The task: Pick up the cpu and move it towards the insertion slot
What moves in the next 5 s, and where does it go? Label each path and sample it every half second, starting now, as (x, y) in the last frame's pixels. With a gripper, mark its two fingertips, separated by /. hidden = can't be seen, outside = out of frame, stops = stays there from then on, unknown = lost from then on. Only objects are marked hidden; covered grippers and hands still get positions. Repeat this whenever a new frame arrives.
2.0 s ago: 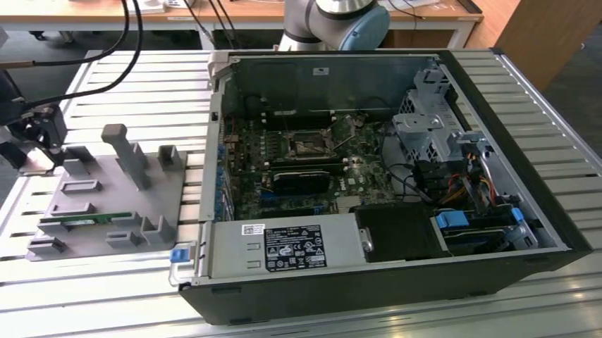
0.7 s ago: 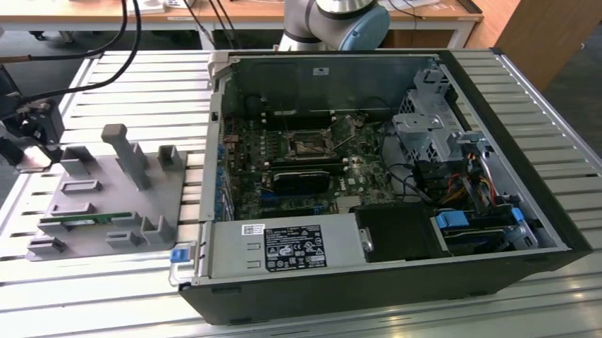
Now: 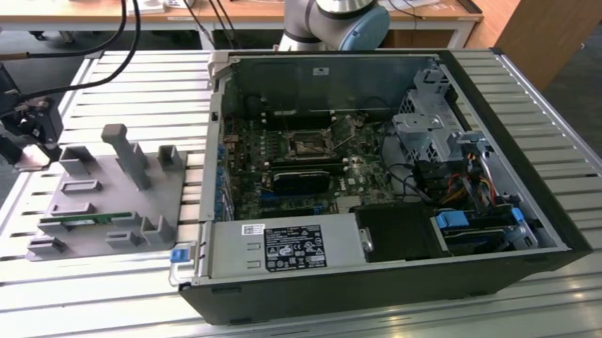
square silver CPU chip: (33, 158) (32, 157) (31, 156) (30, 155) (29, 154) (29, 153) (27, 152) (25, 150) (23, 148) (20, 145) (16, 141)
gripper: (58, 155)/(26, 157) (57, 155)/(25, 157) (57, 154)/(24, 156) (56, 153)/(23, 155) (55, 152)/(22, 154) (55, 152)/(22, 154) (53, 150)/(20, 152) (52, 148)/(18, 150) (49, 145)/(15, 147) (47, 142)/(12, 144) (43, 138)/(8, 140)

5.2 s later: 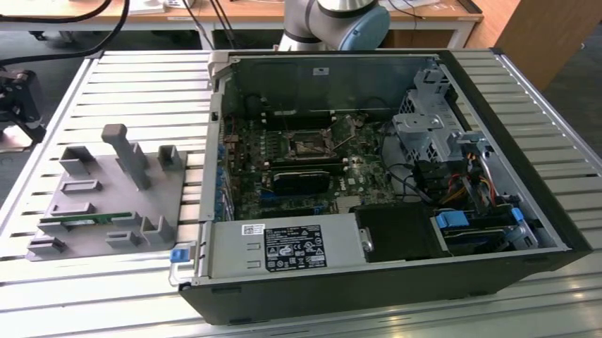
square silver CPU chip: (14, 139) (10, 134) (6, 129) (2, 123) (0, 118) (0, 115) hidden hidden hidden (4, 98) (12, 98)
gripper: (42, 136)/(6, 138) (38, 132)/(2, 134) (34, 127)/outside (29, 122)/outside (24, 116)/outside (19, 110)/outside (12, 102)/outside (12, 99)/outside (22, 98)/outside (32, 98)/outside (41, 98)/(1, 99)

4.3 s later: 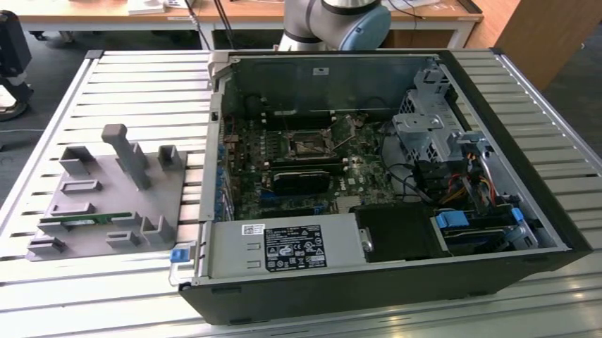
square silver CPU chip: (1, 99) (9, 98) (17, 98) (25, 98) (33, 97) (41, 97) (49, 97) (56, 97) (64, 96) (70, 96) (77, 96)
gripper: (28, 98)/outside (37, 98)/outside (47, 97)/(7, 99) (55, 96)/(16, 98) (64, 96)/(25, 98) (71, 96)/(33, 97) (80, 96)/(41, 97) (85, 95)/(46, 97) (92, 95)/(54, 97) (100, 95)/(62, 97) (106, 95)/(68, 96)

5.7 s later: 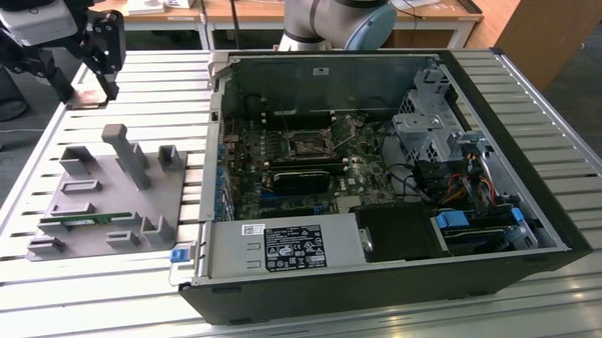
square silver CPU chip: (87, 96) (94, 96) (101, 96) (107, 96) (114, 95) (120, 95) (127, 95) (133, 95) (140, 94) (147, 94) (153, 93)
gripper: (115, 95)/(77, 96) (121, 94)/(84, 96) (128, 94)/(91, 96) (135, 94)/(97, 95) (141, 94)/(104, 95) (147, 94)/(110, 95) (153, 93)/(116, 95) (159, 93)/(122, 95) (165, 93)/(128, 95) (170, 93)/(134, 94) (177, 93)/(140, 94)

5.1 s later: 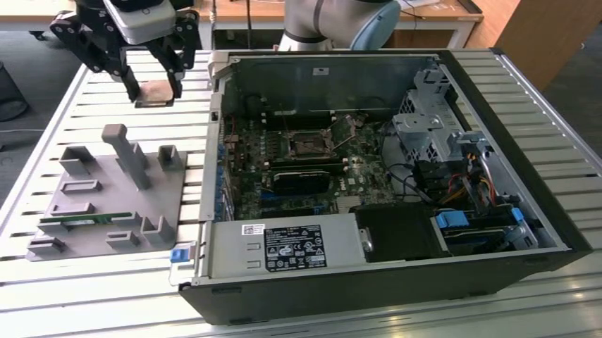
square silver CPU chip: (154, 93) (160, 93) (166, 92) (173, 92) (179, 91) (186, 90) (193, 88) (200, 86) (207, 84) (214, 81) (220, 80)
gripper: (178, 93)/(141, 94) (184, 93)/(148, 94) (190, 92)/(154, 94) (196, 92)/(160, 93) (202, 91)/(166, 92) (208, 89)/(172, 91) (215, 87)/(180, 88) (221, 85)/(186, 87) (228, 84)/(194, 85) (235, 82)/(201, 83) (241, 80)/(207, 82)

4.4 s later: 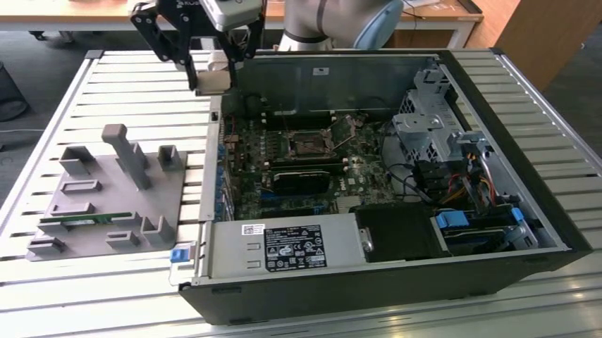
square silver CPU chip: (213, 82) (219, 80) (225, 79) (231, 77) (238, 75) (244, 73) (250, 71) (255, 68) (260, 65) (264, 61) (268, 59)
gripper: (233, 82)/(199, 83) (240, 81)/(206, 82) (245, 79)/(212, 80) (251, 77)/(218, 79) (257, 76)/(224, 77) (262, 74)/(230, 75) (268, 72)/(236, 73) (273, 69)/(242, 70) (278, 66)/(246, 67) (281, 63)/(250, 63) (285, 59)/(254, 60)

